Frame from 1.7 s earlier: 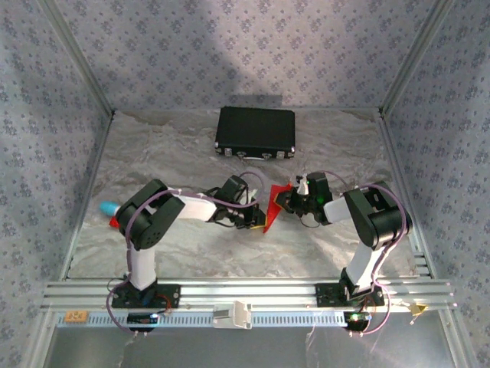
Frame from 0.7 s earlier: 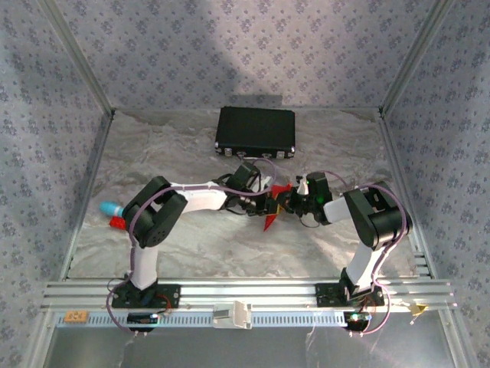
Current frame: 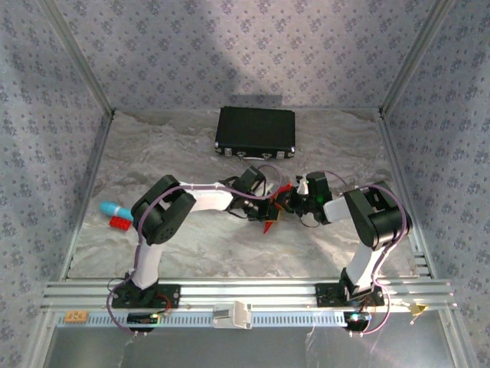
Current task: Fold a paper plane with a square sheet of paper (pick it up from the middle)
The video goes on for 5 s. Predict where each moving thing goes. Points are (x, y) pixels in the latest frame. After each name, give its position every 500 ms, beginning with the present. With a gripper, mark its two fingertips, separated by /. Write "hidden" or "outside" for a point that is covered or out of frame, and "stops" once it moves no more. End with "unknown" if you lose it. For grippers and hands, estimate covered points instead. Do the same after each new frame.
robot's left gripper: (278, 220)/(278, 220) (275, 224)/(275, 224) (265, 235)/(265, 235) (269, 223)/(269, 223) (276, 216)/(276, 216) (274, 216)/(274, 216) (269, 222)/(269, 222) stops
robot's right gripper: (275, 201)/(275, 201) (274, 201)/(275, 201) (274, 201)/(274, 202) (274, 201)/(275, 202) (274, 201)/(275, 202) (274, 201)/(275, 202) (278, 198)/(279, 199) (271, 211)/(272, 212) (278, 204)/(278, 204) (274, 202)/(275, 202) (285, 196)/(286, 196)

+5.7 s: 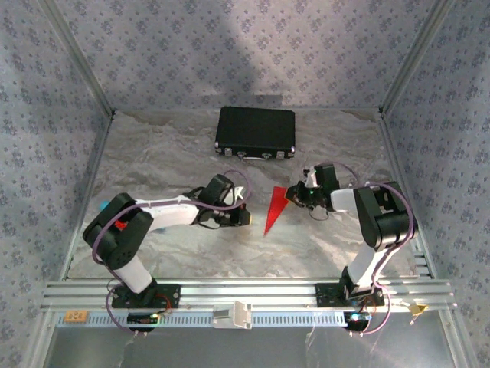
red folded paper: (276, 205) (269, 216) stops
robot's left gripper: (250, 222)/(250, 222) (269, 218)/(269, 218) (272, 221)/(272, 221) (270, 226)/(270, 226) (269, 226)/(269, 226) (269, 226)/(269, 226) (269, 226)/(269, 226) (269, 226)/(269, 226) (270, 224)/(270, 224) (270, 228)/(270, 228) (260, 237)/(260, 237)
robot's right gripper: (285, 196)/(285, 196) (275, 207)/(276, 207) (276, 208)/(276, 208) (276, 207)/(276, 207) (271, 207)/(271, 207) (282, 200)/(283, 200) (288, 190)/(288, 191) (272, 209)/(273, 209) stops

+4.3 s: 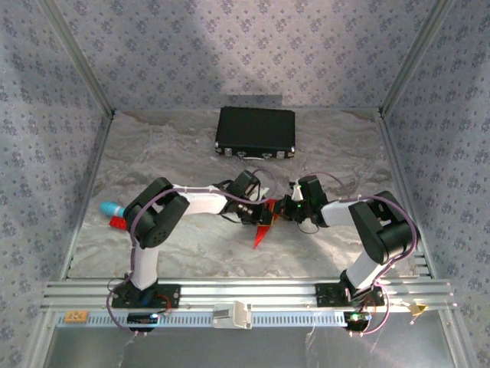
robot's left gripper: (272, 224)/(272, 224) (265, 232)/(265, 232) (260, 233)/(260, 233) (273, 228)/(273, 228) (261, 240)/(261, 240) (252, 248)/(252, 248) (247, 223)/(247, 223) (256, 221)/(258, 221) (258, 225)/(261, 224) (259, 226)/(262, 225) (262, 229)/(265, 228)
robot's right gripper: (273, 210)/(273, 210) (273, 210)/(273, 210) (273, 210)/(273, 210) (273, 210)/(274, 210) (274, 210)/(274, 210) (274, 210)/(274, 210) (274, 209)/(274, 209) (281, 216)/(283, 217) (278, 222)/(281, 223) (276, 227)/(277, 228) (276, 227)/(277, 228)

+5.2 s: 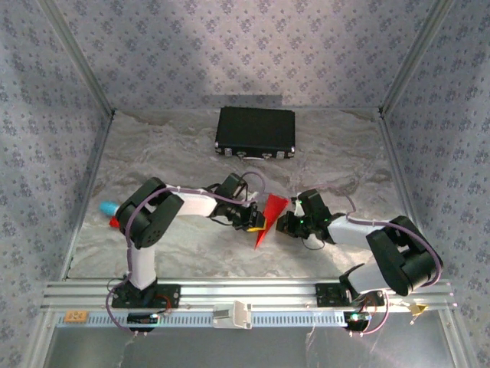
red folded paper: (270, 216) (261, 206) (243, 199) (241, 203) (241, 206) (242, 206) (242, 206) (245, 206) (247, 206) stops
robot's left gripper: (263, 229)/(266, 228) (259, 220)/(259, 220) (238, 210)/(238, 210) (237, 214)/(237, 214) (235, 217)/(237, 218) (235, 217)/(238, 218) (233, 219)/(237, 219) (234, 219)/(240, 219) (241, 219)/(249, 218) (243, 219)/(251, 219) (241, 209)/(255, 208)
robot's right gripper: (276, 227)/(277, 228) (276, 223)/(278, 224) (283, 216)/(285, 217) (283, 216)/(286, 217) (283, 216)/(286, 217) (283, 216)/(286, 218) (283, 217)/(286, 218) (283, 216)/(286, 218) (286, 216)/(289, 218) (288, 214)/(291, 216) (296, 212)/(299, 213)

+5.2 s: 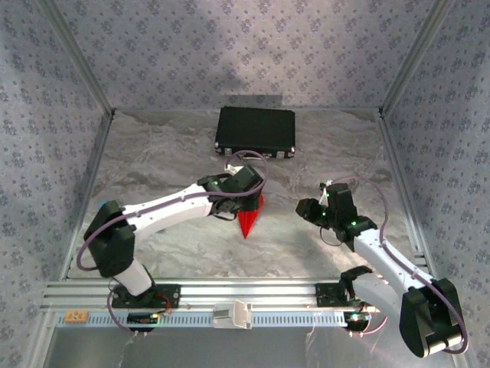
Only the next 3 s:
robot's left gripper: (237, 202)/(252, 200) (197, 195)/(219, 192) (135, 183)/(164, 175) (133, 185)/(160, 180) (137, 184)/(163, 181) (135, 180)/(161, 175) (135, 179)/(161, 175)
robot's right gripper: (298, 206)/(303, 209) (312, 188)/(329, 195) (338, 184)/(362, 189) (327, 179)/(351, 180) stops

